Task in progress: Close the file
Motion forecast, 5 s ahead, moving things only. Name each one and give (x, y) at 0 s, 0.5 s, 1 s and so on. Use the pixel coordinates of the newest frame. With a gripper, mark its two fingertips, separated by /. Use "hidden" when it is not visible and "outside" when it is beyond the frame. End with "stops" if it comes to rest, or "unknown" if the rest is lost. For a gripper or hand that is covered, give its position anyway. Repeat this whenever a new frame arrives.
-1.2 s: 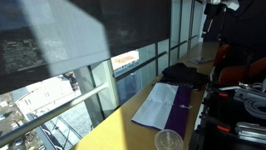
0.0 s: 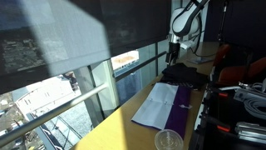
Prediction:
purple file folder with white pages: (165, 107) (165, 107) (165, 107) (165, 107) (165, 108) (164, 108) (163, 100) (161, 84) (163, 85) (167, 89) (168, 91)
gripper: (174, 63)/(169, 67) (167, 74)/(163, 77) (163, 79)/(160, 81) (162, 82)/(159, 85) (162, 85)/(160, 86) (161, 83)/(161, 83) (158, 74)/(158, 74) (150, 56)/(150, 56) (153, 60)/(153, 60) (156, 65)/(156, 65) (152, 70)/(152, 72)

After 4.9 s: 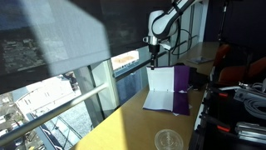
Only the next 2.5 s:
purple file folder with white pages: (168, 90) (168, 94) (167, 102) stops
gripper: (153, 68)/(153, 70) (151, 70)/(149, 74) (161, 65)/(158, 69) (179, 59)/(177, 64) (187, 47)/(185, 51) (187, 43)/(185, 46)

